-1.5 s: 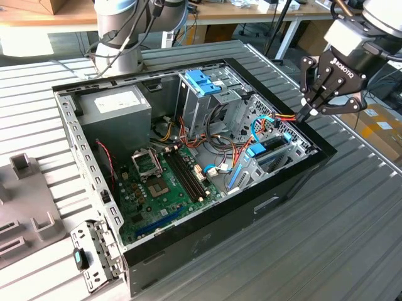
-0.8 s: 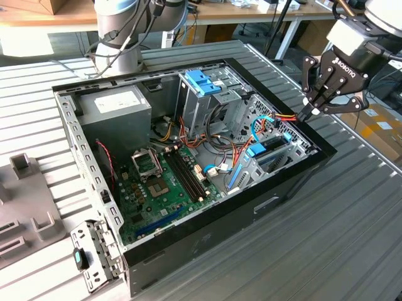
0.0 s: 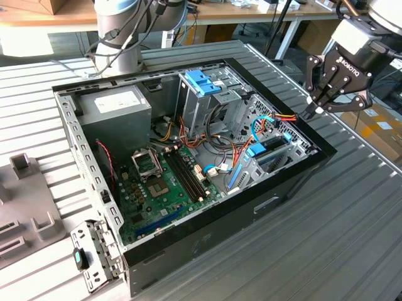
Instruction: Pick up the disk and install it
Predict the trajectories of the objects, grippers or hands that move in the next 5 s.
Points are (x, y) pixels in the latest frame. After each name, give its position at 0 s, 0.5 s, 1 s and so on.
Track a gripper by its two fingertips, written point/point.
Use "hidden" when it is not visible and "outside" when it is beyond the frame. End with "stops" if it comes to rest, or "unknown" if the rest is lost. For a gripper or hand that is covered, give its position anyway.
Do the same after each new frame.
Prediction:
gripper: (306, 116)/(306, 116) (308, 115)/(308, 115) (309, 114)/(309, 115) (310, 114)/(310, 114) (311, 113)/(312, 114) (313, 113)/(313, 113) (316, 112)/(316, 112) (317, 111)/(318, 111) (320, 110)/(320, 110) (321, 110)/(322, 110) (324, 108)/(324, 109)

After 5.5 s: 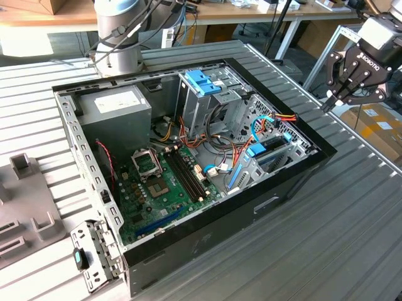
gripper: (326, 108)/(326, 108) (327, 107)/(327, 108) (327, 108)/(328, 108) (328, 108)/(328, 108) (328, 108)/(328, 108) (326, 106)/(330, 110) (323, 103)/(334, 113) (322, 102)/(334, 114) (319, 104)/(331, 115) (316, 105)/(327, 117) (311, 104)/(322, 116)

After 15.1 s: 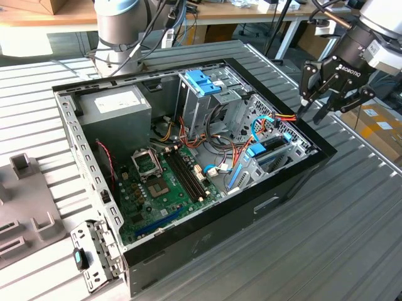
gripper: (301, 113)/(316, 119) (300, 114)/(315, 120) (299, 115)/(314, 121) (299, 115)/(314, 121) (298, 116)/(313, 122) (297, 117)/(312, 123) (296, 118)/(311, 124) (294, 117)/(309, 123) stops

